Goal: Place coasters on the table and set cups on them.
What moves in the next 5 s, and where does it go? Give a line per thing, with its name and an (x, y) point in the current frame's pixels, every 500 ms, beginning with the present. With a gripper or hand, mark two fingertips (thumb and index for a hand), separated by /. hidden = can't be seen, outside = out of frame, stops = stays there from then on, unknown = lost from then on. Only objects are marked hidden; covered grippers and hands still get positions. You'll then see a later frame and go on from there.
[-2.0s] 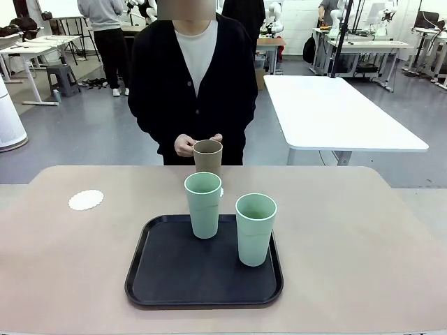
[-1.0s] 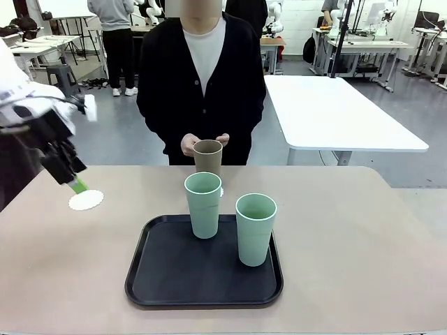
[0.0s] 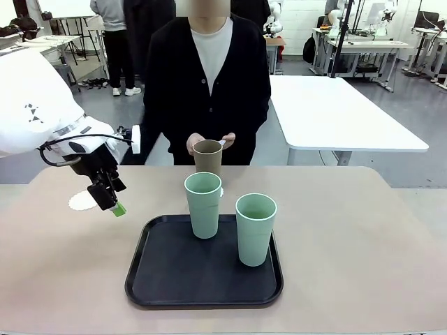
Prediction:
robot's left gripper: (122, 214)/(123, 191) (142, 207)/(147, 185) (151, 194)/(166, 169) (139, 205)/(154, 183) (143, 207)/(156, 184) (143, 210)/(157, 187) (159, 219)/(171, 195) (175, 212)/(184, 188) (184, 214)/(192, 191) (193, 217)/(202, 194) (201, 222)/(211, 199)

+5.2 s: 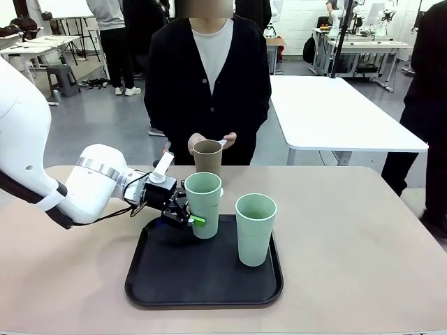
green plastic cup: (204, 204) (202, 202) (195, 190) (183, 162) (170, 134) (105, 111) (51, 94) (40, 101) (39, 104) (48, 122) (59, 145)
robot's left gripper: (206, 223)/(215, 201) (209, 221)/(217, 203) (202, 215)/(212, 195) (180, 163)/(193, 144) (177, 155)/(190, 137) (133, 132)/(143, 116) (59, 107)/(67, 95) (49, 114)/(56, 103) (50, 116)/(56, 105) (66, 135)/(72, 122) (72, 155)/(77, 142)

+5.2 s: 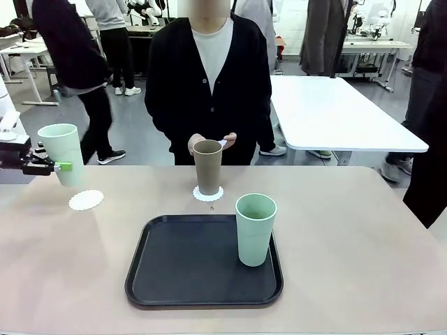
green plastic cup: (63, 154) (67, 163) (71, 172) (73, 177) (74, 178) (75, 179) (73, 178) stops
robot's left gripper: (73, 164)/(78, 151) (77, 179)/(83, 166) (80, 186)/(87, 172) (82, 188)/(89, 174) (82, 192)/(90, 176) (80, 193)/(90, 175) (71, 191)/(81, 173) (62, 196)/(74, 177) (44, 190)/(54, 169) (5, 158)/(9, 132) outside

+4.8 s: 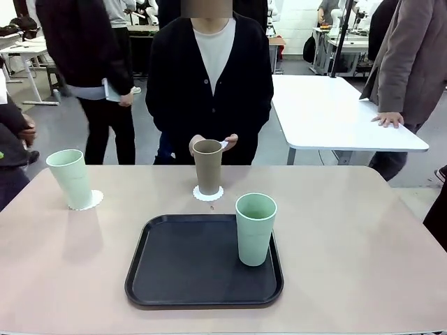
white scalloped coaster: (216, 147) (216, 147) (216, 147) (216, 147) (216, 147) (216, 147) (216, 147) (216, 147) (228, 147) (280, 164) (335, 193)
hand on the left: (209, 143)/(210, 150) (208, 144)/(209, 150) (208, 144)/(209, 150) (208, 144)/(209, 150) (208, 144)/(209, 150) (208, 144)/(209, 150) (208, 143)/(209, 150) (208, 143)/(208, 150) (204, 143)/(204, 150) (199, 144)/(198, 151) (196, 145)/(196, 151)
hand on the right: (225, 140)/(223, 150) (225, 140)/(223, 150) (225, 140)/(223, 150) (225, 140)/(223, 151) (224, 140)/(223, 151) (224, 140)/(223, 151) (224, 140)/(223, 151) (223, 141)/(223, 151) (232, 143)/(234, 152) (283, 162)/(286, 163) (318, 178)/(324, 175)
robot's right gripper: outside outside outside outside outside outside outside outside outside outside (437, 167)/(425, 185)

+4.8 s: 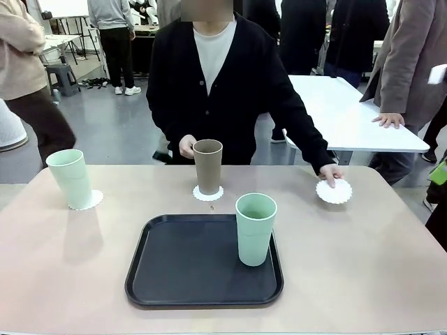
white scalloped coaster: (334, 191) (336, 197) (339, 204) stops
hand on the left: (196, 144)/(196, 151) (196, 145)/(196, 151) (196, 145)/(196, 151) (197, 142)/(198, 149) (195, 141)/(196, 149) (198, 142)/(199, 150) (197, 152)/(196, 158) (191, 165)/(189, 170) outside outside outside
hand on the right: (333, 186)/(339, 181) (296, 166)/(301, 166) (260, 146)/(262, 151) (194, 140)/(197, 146) (191, 140)/(195, 147) (197, 141)/(199, 148) (208, 151)/(211, 157) (221, 165)/(223, 170) outside outside outside
robot's right gripper: outside/(438, 173) (432, 167)/(421, 186) (428, 164)/(418, 183) (333, 180)/(335, 201) (316, 186)/(330, 210) (315, 183)/(328, 207) (303, 187)/(311, 215) (288, 207)/(299, 234) (289, 206)/(301, 231) (289, 206)/(301, 232) (279, 209)/(285, 233)

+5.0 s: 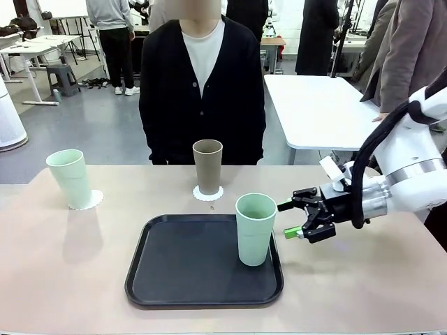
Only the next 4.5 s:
green plastic cup: (255, 228) (255, 228) (255, 228) (253, 228) (251, 227) (250, 227) (248, 227) (250, 222) (273, 176) (285, 150)
robot's right gripper: (279, 209)/(285, 233) (266, 217)/(273, 241) (262, 220)/(271, 244) (258, 223)/(268, 248) (250, 224)/(260, 248) (245, 223)/(256, 247) (240, 233)/(243, 239) (241, 224)/(251, 244) (265, 176)/(276, 201) (273, 149)/(283, 174)

